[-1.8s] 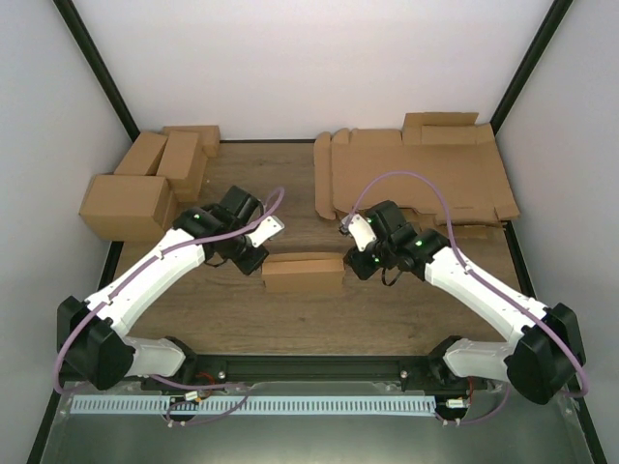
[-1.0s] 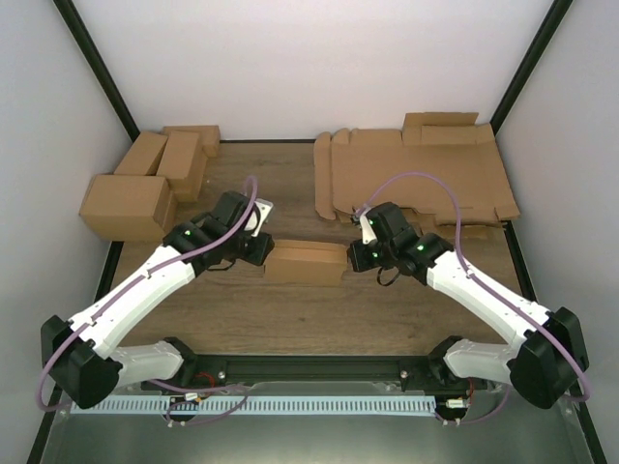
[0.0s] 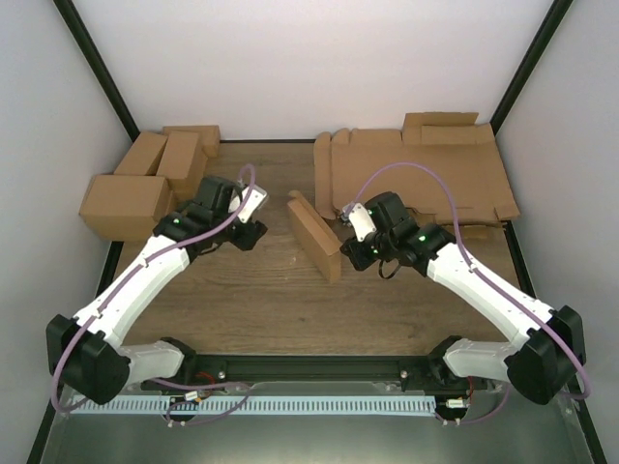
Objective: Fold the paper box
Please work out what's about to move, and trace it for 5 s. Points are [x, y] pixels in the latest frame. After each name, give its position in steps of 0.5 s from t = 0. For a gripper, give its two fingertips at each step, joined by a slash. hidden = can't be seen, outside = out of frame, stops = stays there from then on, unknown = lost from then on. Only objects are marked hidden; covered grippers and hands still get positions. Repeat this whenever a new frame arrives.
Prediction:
small brown cardboard box: [315, 237] [310, 245] [305, 254] [303, 258] [303, 259] stops
robot's left gripper: [249, 218]/[265, 229] [260, 217]/[273, 231] [258, 222]/[272, 239] [250, 213]/[271, 239] [247, 209]/[269, 236] [250, 209]/[268, 233] [256, 213]/[270, 234] [264, 219]/[268, 225] [262, 220]/[270, 232] [267, 228]/[268, 229] [271, 228]/[272, 229]
robot's right gripper: [342, 249]/[342, 249] [340, 258]/[341, 258] [341, 262]/[342, 262] [341, 263]/[342, 262] [342, 263]/[342, 262] [342, 263]/[342, 262] [341, 263]/[341, 262] [340, 262]/[340, 261] [340, 262]/[341, 261] [340, 262]/[341, 262] [347, 260]/[347, 260]

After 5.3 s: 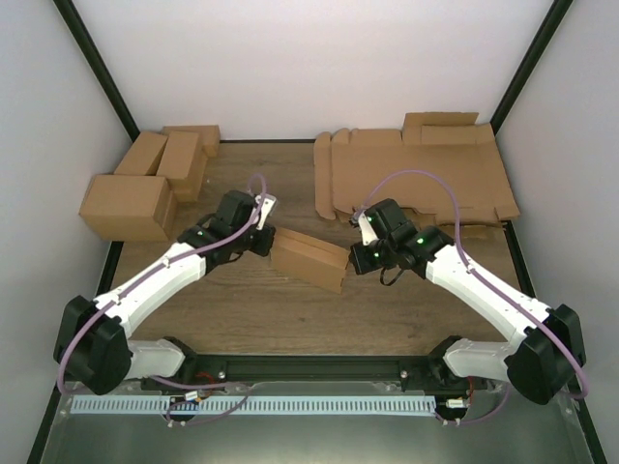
robot's left gripper: [273, 231]/[274, 232] [274, 237]/[274, 237] [274, 244]/[275, 244] [277, 246]/[277, 246] [276, 246]/[277, 246] [277, 246]/[278, 247] [278, 246]/[279, 246] [279, 246]/[279, 247] [278, 248]/[279, 248] [261, 248]/[285, 250] [263, 243]/[275, 230]
robot's right gripper: [350, 258]/[350, 258] [353, 254]/[353, 254] [353, 249]/[353, 249] [353, 251]/[359, 252] [357, 248]/[366, 248] [358, 249]/[358, 249] stops

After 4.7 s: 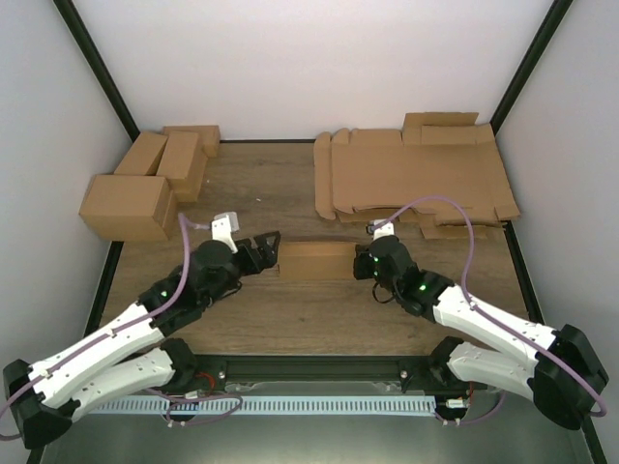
small brown cardboard box: [316, 261] [315, 261] [315, 261] [315, 261] [315, 261] [314, 260] [314, 259] [313, 247] stops
robot's left gripper: [251, 241]/[280, 234] [265, 241]/[272, 233] [273, 247]/[280, 238] [276, 247]/[280, 239] [274, 246]/[277, 242] [275, 242]/[277, 241] [264, 247]/[274, 242] [248, 249]/[277, 245] [266, 270]/[294, 276] [215, 250]/[244, 244] [206, 252]/[234, 242]
robot's right gripper: [357, 249]/[357, 249] [357, 248]/[357, 248] [356, 248]/[356, 248] [356, 248]/[356, 248] [356, 248]/[356, 248] [353, 250]/[359, 250] [336, 261]/[369, 254] [323, 243]/[355, 234] [331, 207]/[362, 201] [296, 232]/[322, 217] [278, 239]/[302, 217]

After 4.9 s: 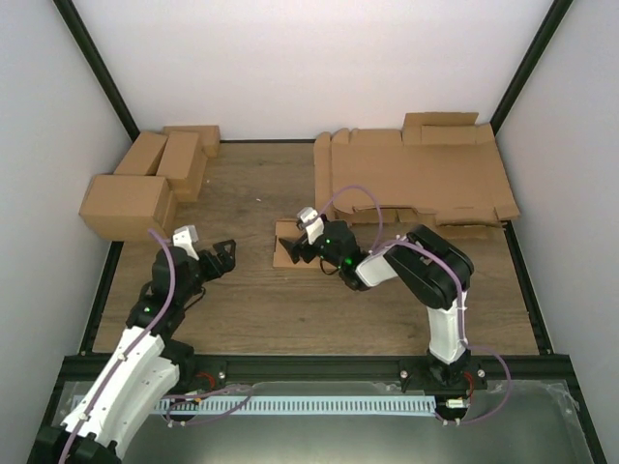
small brown cardboard box: [310, 245] [310, 245] [310, 245] [310, 245] [310, 245] [310, 245] [313, 245] [317, 246] [317, 250] [300, 256] [270, 254]
robot's left gripper: [206, 251]/[234, 242] [206, 252]/[234, 242] [205, 252]/[234, 242] [207, 253]/[235, 243] [226, 245]/[252, 236] [252, 233]/[269, 226] [272, 226]/[283, 219] [281, 227]/[286, 223] [287, 241]/[294, 243] [265, 246]/[274, 252] [236, 244]/[247, 249]
robot's right gripper: [280, 239]/[304, 218] [274, 237]/[297, 215] [267, 234]/[290, 212] [264, 243]/[284, 217] [309, 224]/[337, 206] [333, 232]/[360, 230] [336, 238]/[353, 242] [339, 239]/[348, 242] [343, 244]/[360, 244] [336, 243]/[360, 236] [287, 259]/[307, 232]

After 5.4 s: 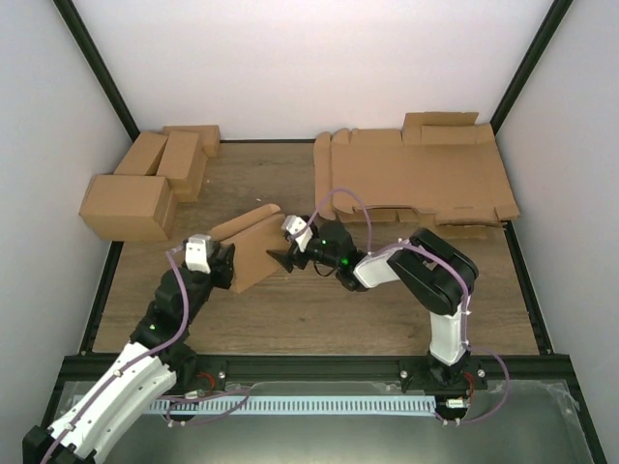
small brown cardboard box: [251, 247] [247, 236] [246, 234] [246, 234] [246, 234] [244, 234] [241, 235] [260, 240] [264, 243] stops
robot's left gripper: [222, 244]/[235, 246] [230, 247]/[242, 250] [234, 250]/[246, 252] [202, 242]/[222, 231] [203, 237]/[219, 224] [210, 240]/[225, 230] [214, 248]/[225, 241] [237, 256]/[251, 251] [235, 258]/[256, 251] [234, 263]/[254, 254] [240, 261]/[255, 253]
robot's right gripper: [268, 252]/[285, 223] [270, 258]/[287, 230] [285, 236]/[308, 211] [288, 243]/[312, 227] [290, 233]/[315, 222] [290, 237]/[314, 226] [290, 238]/[314, 227] [293, 242]/[318, 230] [295, 247]/[320, 237] [295, 250]/[319, 239] [290, 250]/[312, 242]

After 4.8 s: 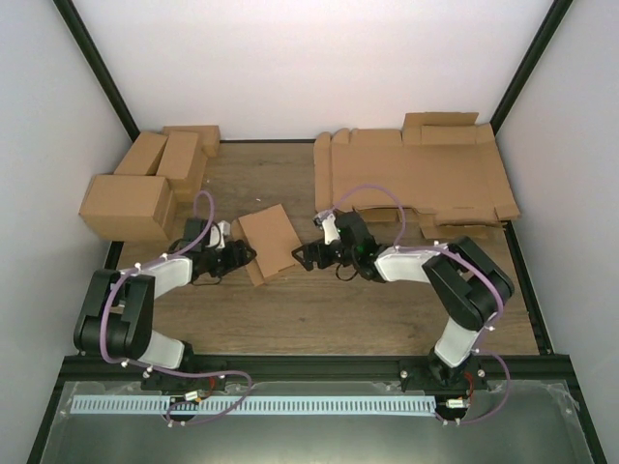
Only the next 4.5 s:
robot's left gripper: [239, 261]/[255, 253] [240, 261]/[255, 253] [234, 261]/[249, 253] [234, 259]/[250, 252] [240, 263]/[254, 255] [230, 258]/[248, 247] [232, 260]/[249, 247] [216, 251]/[236, 237] [219, 263]/[239, 247] [218, 261]/[239, 245]
robot's right gripper: [293, 253]/[316, 243] [288, 250]/[310, 238] [269, 259]/[287, 233] [272, 253]/[291, 229] [280, 258]/[299, 246] [291, 245]/[310, 240] [292, 250]/[311, 248] [278, 272]/[295, 266] [286, 246]/[305, 243] [286, 257]/[301, 257]

